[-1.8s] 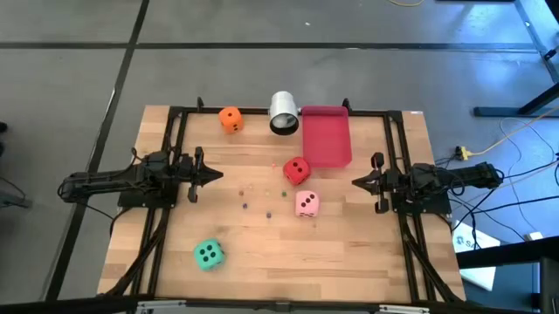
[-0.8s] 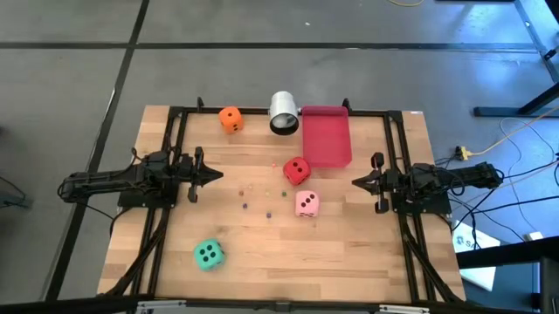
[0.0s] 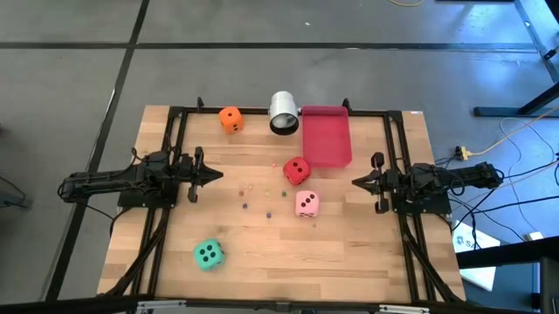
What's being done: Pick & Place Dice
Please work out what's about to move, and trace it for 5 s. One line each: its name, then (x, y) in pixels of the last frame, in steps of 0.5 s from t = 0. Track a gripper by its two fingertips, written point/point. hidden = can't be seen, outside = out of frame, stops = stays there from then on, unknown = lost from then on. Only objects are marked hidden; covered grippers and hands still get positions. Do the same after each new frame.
robot's left gripper: (225, 178)/(225, 179) (225, 178)/(225, 179) (225, 177)/(225, 177) (223, 170)/(223, 171) (224, 165)/(225, 170) (223, 151)/(225, 166) (234, 132)/(240, 146) (240, 117)/(245, 130) (234, 115)/(239, 128) (235, 117)/(241, 129) (231, 117)/(235, 129)
robot's right gripper: (353, 183)/(352, 182) (353, 183)/(353, 181) (353, 175)/(353, 174) (355, 165)/(355, 164) (358, 161)/(358, 160) (353, 165)/(353, 164) (337, 176)/(337, 175) (334, 188)/(333, 182) stops

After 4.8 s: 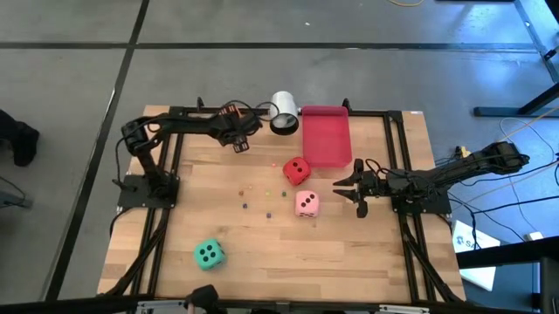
robot's left gripper: (232, 118)/(237, 131) (231, 116)/(235, 129) (232, 122)/(233, 126) (234, 127)/(234, 127) (233, 131)/(233, 131) (237, 132)/(237, 132) (224, 124)/(226, 136) (227, 123)/(227, 137) (221, 119)/(223, 133) (225, 121)/(226, 136) (226, 120)/(227, 135)

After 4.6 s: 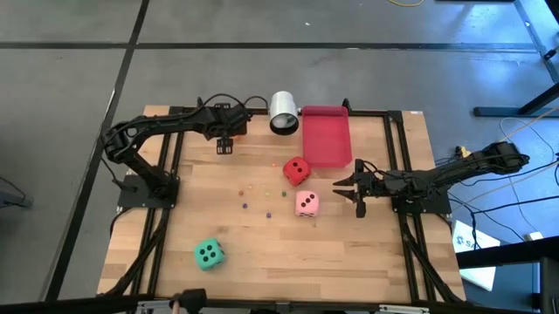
robot's left gripper: (225, 120)/(226, 135) (226, 121)/(227, 136) (230, 121)/(231, 134) (238, 119)/(241, 131) (239, 122)/(242, 135) (231, 117)/(233, 131) (230, 119)/(235, 131) (234, 121)/(239, 134) (233, 125)/(239, 137) (231, 124)/(238, 135) (230, 131)/(233, 137)

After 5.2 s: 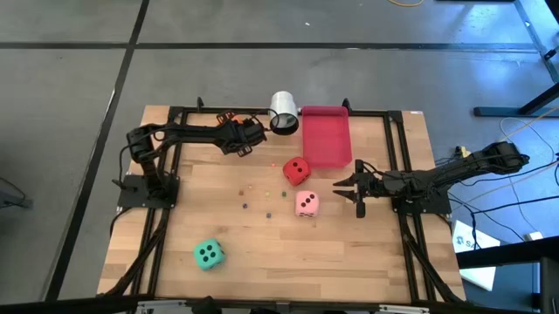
large orange die: (232, 125) (238, 127) (239, 128) (239, 128) (239, 128) (240, 129) stops
robot's left gripper: (232, 133)/(233, 135) (237, 141)/(237, 141) (240, 145)/(240, 145) (235, 140)/(238, 145) (232, 132)/(238, 147) (234, 131)/(238, 147) (239, 128)/(242, 143) (237, 125)/(241, 140) (238, 125)/(242, 140) (238, 127)/(242, 141) (240, 133)/(242, 140)

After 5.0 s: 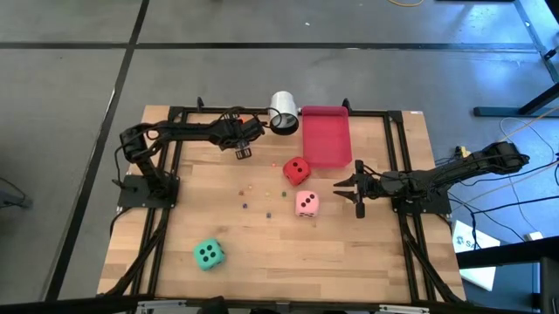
large orange die: (244, 130) (244, 131) (243, 132) (243, 134) (242, 136) (242, 142) (245, 147) (252, 152) (260, 162) (268, 178) (272, 187)
robot's left gripper: (240, 133)/(242, 140) (238, 139)/(240, 145) (240, 142)/(241, 145) (243, 140)/(243, 142) (244, 143)/(244, 143) (240, 142)/(240, 142) (245, 151)/(245, 151) (250, 157)/(250, 158) (256, 169)/(256, 169) (263, 185)/(263, 185) (270, 203)/(270, 203)

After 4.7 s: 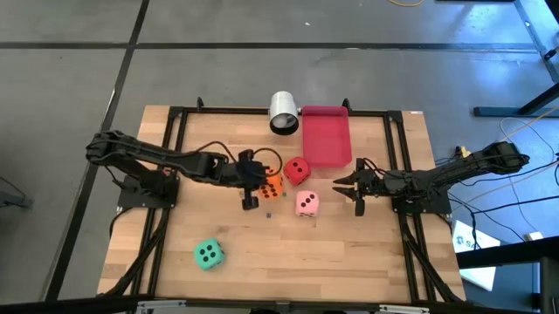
large orange die: (271, 184) (272, 189) (274, 194) (271, 197) (271, 196) (272, 196) (272, 196) (272, 196) (272, 196) (273, 196) (280, 197)
tiny purple die: (268, 215) (267, 223) (267, 231) stops
robot's left gripper: (266, 192)/(266, 192) (272, 210)/(272, 210) (275, 211)/(275, 211) (275, 194)/(275, 196) (252, 163)/(255, 174) (238, 164)/(242, 175) (238, 177)/(240, 187) (239, 182)/(240, 192) (245, 188)/(247, 196) (259, 193)/(260, 202) (267, 202)/(267, 211)
robot's right gripper: (333, 188)/(333, 182) (333, 188)/(333, 182) (333, 188)/(333, 182) (333, 187)/(333, 181) (314, 192)/(313, 182) (283, 209)/(278, 187) (268, 215)/(267, 192) (263, 223)/(265, 199) (270, 223)/(274, 200) (274, 217)/(278, 195) (278, 214)/(282, 193)

